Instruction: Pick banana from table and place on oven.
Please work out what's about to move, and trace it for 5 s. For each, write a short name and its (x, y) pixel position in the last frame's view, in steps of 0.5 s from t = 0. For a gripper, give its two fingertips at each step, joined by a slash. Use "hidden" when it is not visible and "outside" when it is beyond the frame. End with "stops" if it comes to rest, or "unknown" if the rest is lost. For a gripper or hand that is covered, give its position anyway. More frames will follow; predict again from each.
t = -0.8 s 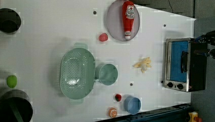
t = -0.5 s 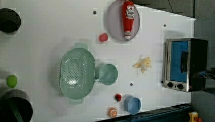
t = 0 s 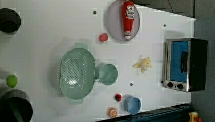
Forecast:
peeled toy banana: (143, 65) (143, 65) (143, 65) (143, 65) (143, 66) (144, 65) (166, 59) (193, 56) (210, 61) (208, 68) (203, 70)
black robot gripper: outside (169, 59)/(176, 72) (153, 58)/(160, 70) (143, 60)/(150, 70) (139, 63)/(144, 71) (141, 64)/(145, 69) (163, 58)/(167, 63) (189, 56)/(194, 62) (207, 60)/(212, 66) (205, 67)/(210, 73) (200, 69)/(205, 74)

